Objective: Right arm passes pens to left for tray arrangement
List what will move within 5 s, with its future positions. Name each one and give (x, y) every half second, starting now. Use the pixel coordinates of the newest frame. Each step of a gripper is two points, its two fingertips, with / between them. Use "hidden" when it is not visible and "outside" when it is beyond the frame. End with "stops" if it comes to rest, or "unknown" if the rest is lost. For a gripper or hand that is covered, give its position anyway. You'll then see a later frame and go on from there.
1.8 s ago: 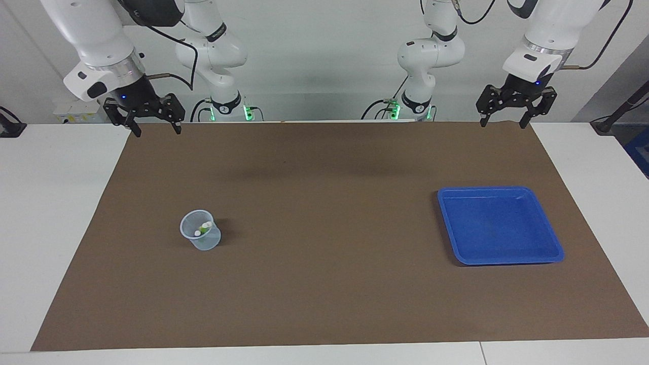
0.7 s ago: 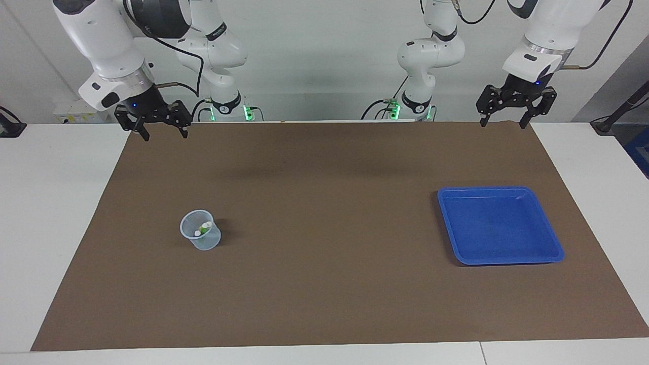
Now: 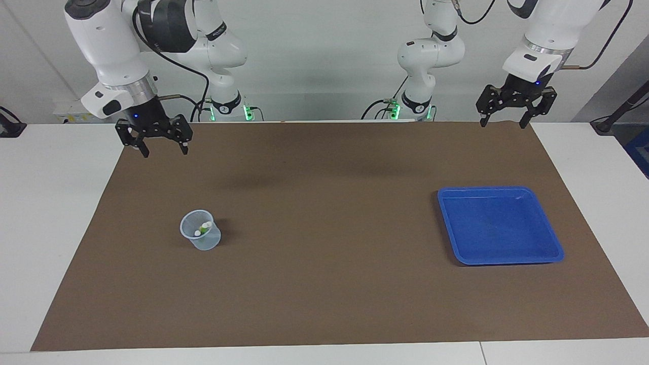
robot's right gripper: (148, 156)/(185, 153) (149, 172)/(185, 169) (149, 183)/(185, 180) (152, 198)/(188, 194) (166, 211)/(201, 208) (182, 221)/(215, 222) (196, 226)/(221, 231) (192, 224)/(214, 230) (196, 226)/(210, 230) stops

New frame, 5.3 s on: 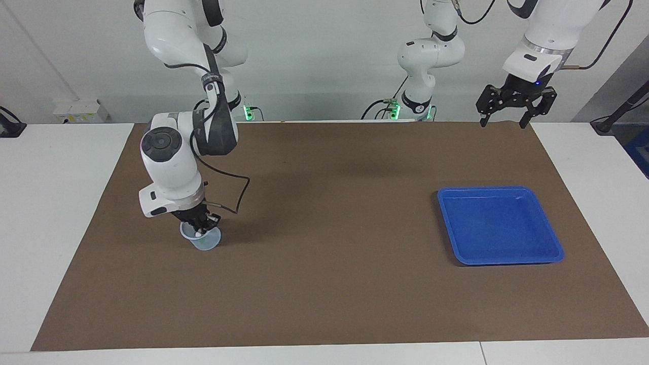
green pen: (204, 234) (204, 234) (204, 234) (206, 234) (206, 234) (207, 233) (207, 232) (206, 231) (201, 223) (190, 198) (204, 173)
robot's right gripper: (198, 229)/(205, 232) (196, 229)/(207, 232) (200, 228)/(211, 232) (204, 228)/(214, 232) (204, 227)/(215, 231) (205, 224)/(215, 227) (205, 222)/(211, 224) (203, 223)/(210, 224) (193, 214)/(200, 214) (183, 189)/(191, 188) (197, 161)/(204, 160)

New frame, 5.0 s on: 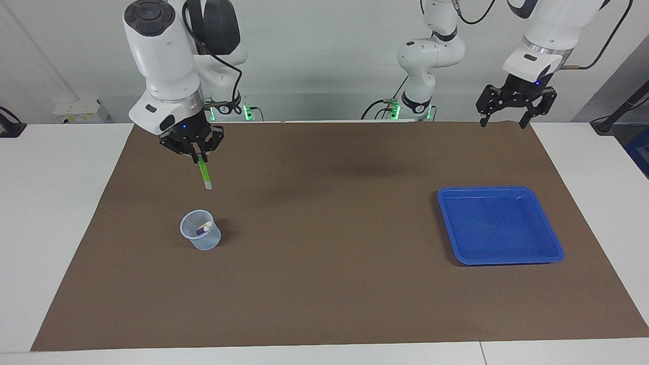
green pen: (205, 172) (256, 173) (312, 171) (357, 166) (380, 170) stops
robot's left gripper: (485, 124)/(522, 125) (492, 122)/(529, 122) (520, 117)/(558, 114) (503, 133)/(517, 126) (473, 158)/(467, 146) (457, 192)/(437, 173) (414, 203)/(392, 181) (420, 197)/(401, 173) (399, 190)/(383, 167) (394, 192)/(380, 172) (384, 184)/(380, 178)
robot's right gripper: (198, 160)/(205, 159) (237, 160)/(244, 159) (301, 155)/(305, 156) (337, 154)/(339, 158) (366, 157)/(368, 162) stops

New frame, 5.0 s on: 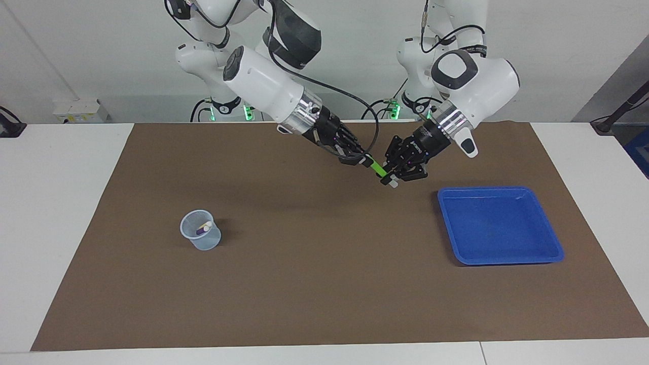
green pen: (381, 172) (382, 172) (399, 178) (438, 181) (479, 185) (488, 205) (478, 223) (469, 222) stops
robot's left gripper: (384, 184)/(380, 178) (386, 184)/(383, 179) (405, 189)/(403, 184) (441, 188)/(443, 185) (481, 194)/(485, 193) (493, 218)/(498, 217) (476, 232)/(481, 231) (466, 229)/(471, 229) (462, 230)/(478, 229) (473, 229)/(502, 227) (477, 228)/(505, 226)
robot's right gripper: (369, 159)/(371, 164) (363, 151)/(369, 168) (337, 149)/(350, 170) (304, 165)/(323, 180) (254, 189)/(277, 199) (216, 203)/(241, 214) (198, 213)/(220, 222) (198, 217)/(215, 225) (198, 221)/(213, 227) stops

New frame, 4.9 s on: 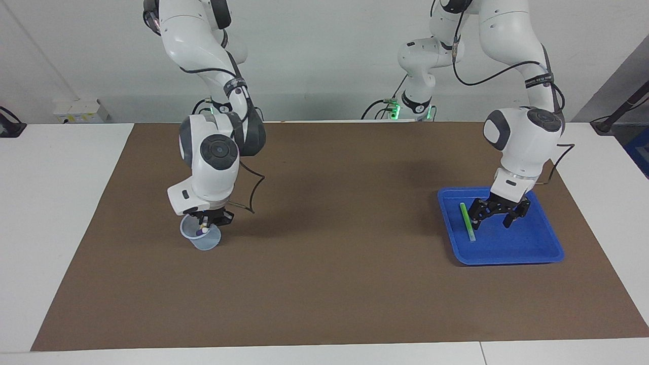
yellow pen: (203, 230) (203, 220) (211, 200) (246, 187) (287, 192) (352, 201) (382, 199) (393, 196) (399, 194) stops
robot's left gripper: (477, 228)/(506, 226) (480, 225)/(509, 222) (506, 212)/(537, 208) (521, 203)/(542, 195) (490, 205)/(493, 188) (469, 199)/(460, 179) (454, 197)/(440, 175) (423, 204)/(410, 184) (404, 207)/(395, 191) (401, 205)/(397, 198) (400, 203)/(398, 199)
robot's right gripper: (202, 223)/(208, 226) (201, 213)/(207, 215) (210, 191)/(216, 193) (242, 166)/(249, 166) (275, 177)/(281, 177) (338, 185)/(343, 186) (366, 183)/(370, 184) (378, 181)/(382, 182) (385, 180)/(389, 181) stops

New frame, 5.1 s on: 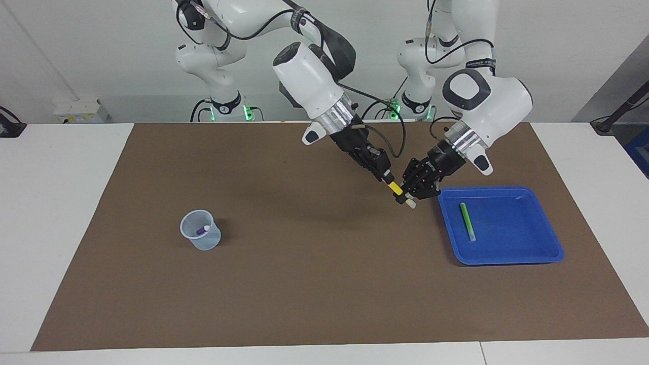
yellow pen: (401, 194) (405, 193) (430, 180) (434, 173) (495, 172) (499, 192) (501, 213) (498, 217) (494, 218) stops
robot's left gripper: (400, 202)/(398, 199) (405, 202)/(404, 198) (428, 188)/(430, 186) (433, 182)/(436, 180) (493, 180)/(498, 179) (498, 201)/(503, 200) (498, 220)/(503, 219) (495, 224)/(500, 224) (491, 224)/(496, 224) (484, 224)/(505, 221) (497, 225)/(523, 222)
robot's right gripper: (384, 180)/(391, 182) (366, 175)/(386, 183) (329, 176)/(352, 185) (261, 190)/(290, 196) (227, 205)/(254, 202) (211, 218)/(233, 213) (197, 228)/(218, 219) (202, 231)/(219, 223) (202, 233)/(217, 226) (196, 233)/(208, 228) (198, 233)/(208, 228)

